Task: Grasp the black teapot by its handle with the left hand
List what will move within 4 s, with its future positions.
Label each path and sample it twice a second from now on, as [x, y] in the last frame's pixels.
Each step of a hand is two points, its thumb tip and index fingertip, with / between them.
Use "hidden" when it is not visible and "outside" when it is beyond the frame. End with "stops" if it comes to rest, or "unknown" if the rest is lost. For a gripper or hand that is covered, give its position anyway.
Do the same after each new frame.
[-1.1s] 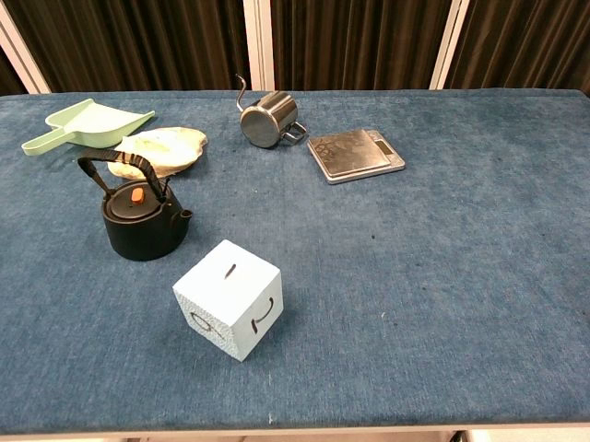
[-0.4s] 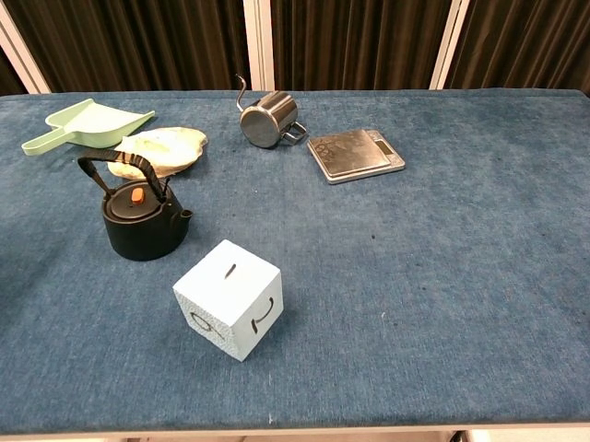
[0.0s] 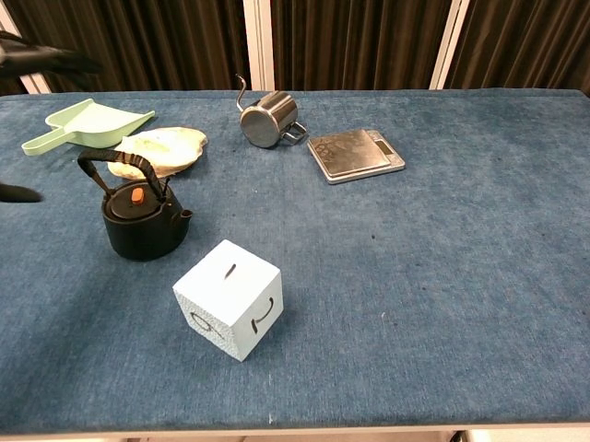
black teapot: [142, 214] [142, 214] [142, 214] [142, 214] [145, 216] [148, 218] [142, 205] [118, 180] [104, 173]
left five-fingered robot hand: [41, 196]/[100, 68] [123, 206]/[161, 142] [126, 218]/[147, 168] [128, 224]/[140, 180] [136, 237]/[132, 187] [159, 245]/[129, 192] [188, 155]/[122, 165] [163, 120]/[99, 133] [145, 128]/[87, 127]

